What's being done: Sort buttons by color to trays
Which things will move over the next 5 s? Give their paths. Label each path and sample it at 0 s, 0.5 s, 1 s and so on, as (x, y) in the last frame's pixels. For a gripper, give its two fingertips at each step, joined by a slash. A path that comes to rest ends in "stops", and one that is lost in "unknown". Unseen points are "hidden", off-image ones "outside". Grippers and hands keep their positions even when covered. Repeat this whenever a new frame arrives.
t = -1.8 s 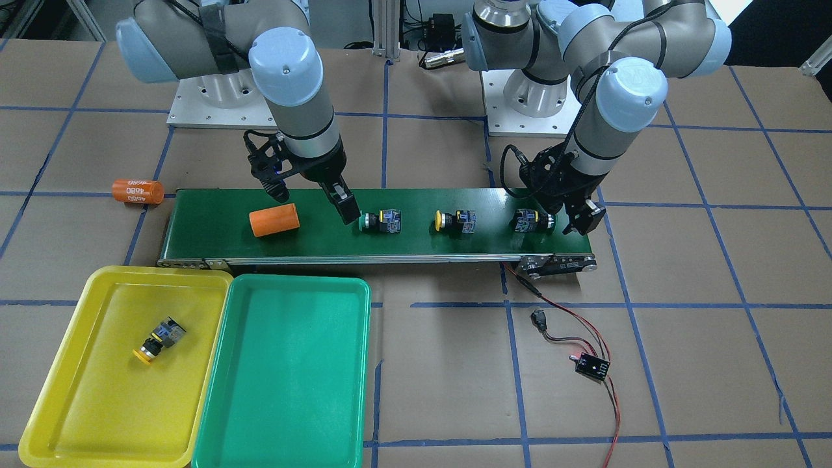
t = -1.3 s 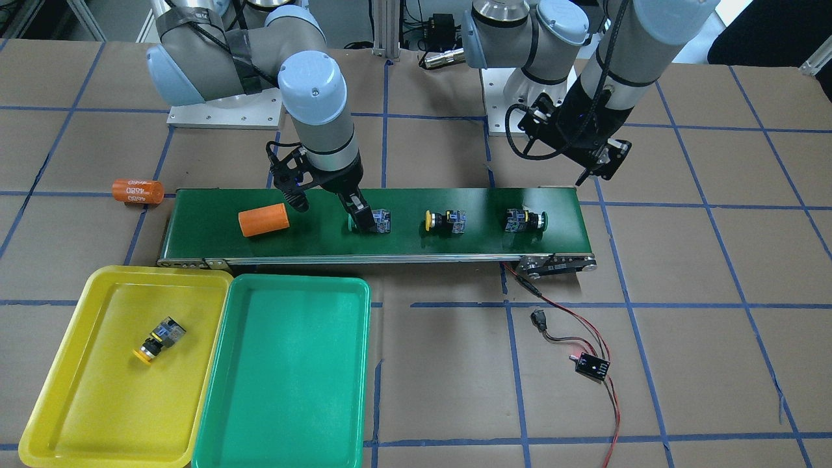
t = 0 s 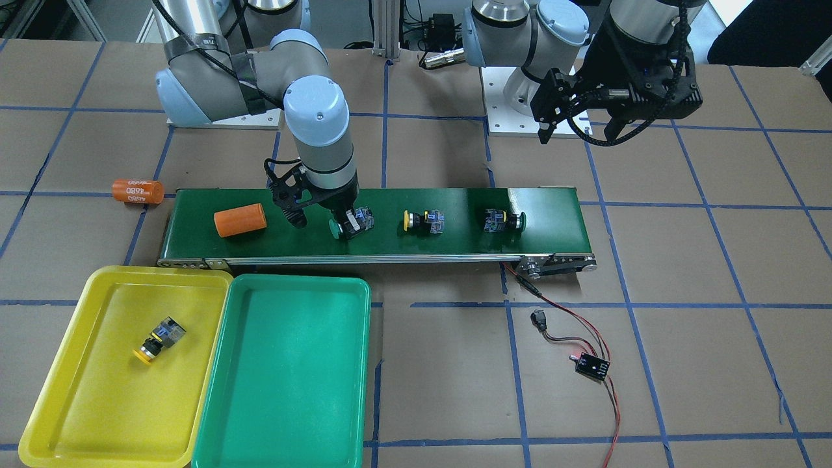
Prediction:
plain orange cylinder: (241, 220) (229, 221) hidden hidden hidden (187, 220) (172, 225) (149, 233) (127, 241) (120, 237) (125, 223)
green push button: (351, 224) (328, 233) (291, 285) (288, 327) (296, 346) (305, 364) (308, 371) stops
yellow push button: (424, 222) (415, 222) (405, 222) (396, 222) (387, 222) (378, 222) (368, 222) (358, 222) (349, 222) (341, 223) (334, 225)
green push button: (504, 221) (495, 221) (486, 221) (477, 221) (468, 222) (459, 222) (450, 222) (440, 222) (431, 222) (421, 222) (413, 222)
robot's left gripper: (603, 138)/(542, 139) (587, 148)/(526, 146) (585, 149)/(523, 146) (587, 147)/(524, 144) (587, 148)/(524, 145) (586, 148)/(523, 144) (584, 148)/(521, 140) (586, 142)/(522, 130) stops
robot's right gripper: (349, 234)/(341, 222) (326, 242)/(319, 230) (278, 293)/(270, 279) (284, 344)/(276, 327) (298, 338)/(277, 298) (295, 243)/(272, 203) (304, 204)/(284, 168) (338, 221)/(317, 188) (350, 229)/(329, 196) (346, 235)/(326, 201) (338, 237)/(322, 212)

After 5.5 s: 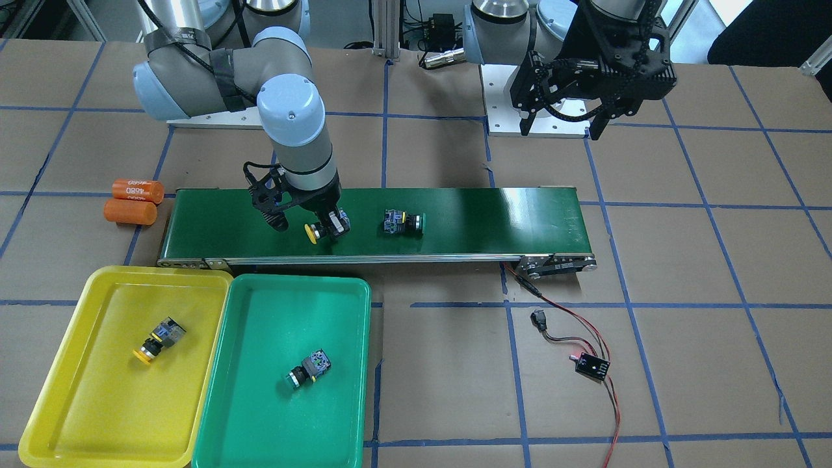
yellow push button: (328, 226) (290, 230) (246, 245) (188, 285) (131, 324) (118, 333) stops
green push button: (404, 222) (395, 222) (386, 222) (376, 222) (366, 222) (356, 222) (347, 222) (337, 222) (326, 223) (316, 223) (305, 221)
robot's right gripper: (334, 236)/(326, 224) (313, 239)/(303, 227) (240, 251)/(228, 239) (138, 283)/(125, 273) (112, 309)/(86, 290) (142, 307)/(110, 276) (234, 245)/(206, 208) (282, 214)/(264, 175) (296, 229)/(281, 189) (307, 237)/(291, 198) (306, 234)/(290, 197)

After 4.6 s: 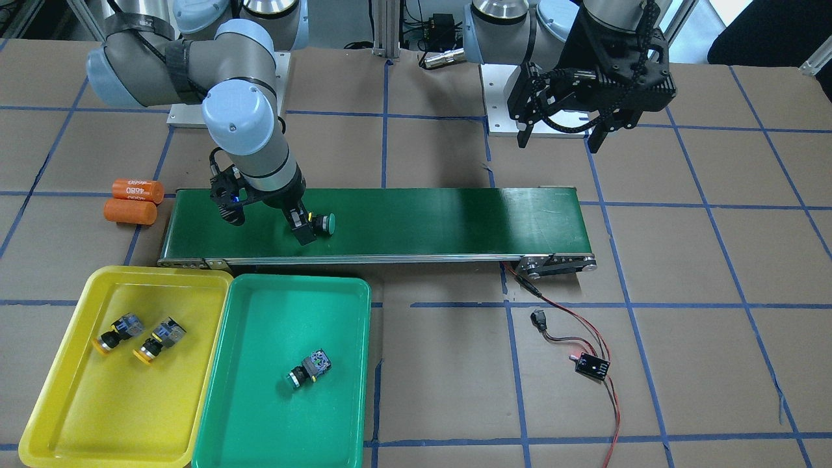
green push button: (313, 224) (303, 221) (295, 229) (294, 261) (293, 293) (297, 311) (305, 313) stops
robot's right gripper: (308, 236)/(293, 197) (303, 234)/(288, 197) (300, 226)/(292, 213) (296, 238)/(287, 225) (296, 296)/(286, 283) (301, 322)/(291, 309) (307, 332)/(278, 299) (302, 282)/(258, 256) (278, 187)/(220, 176) (251, 154)/(190, 151) (246, 152)/(185, 148)

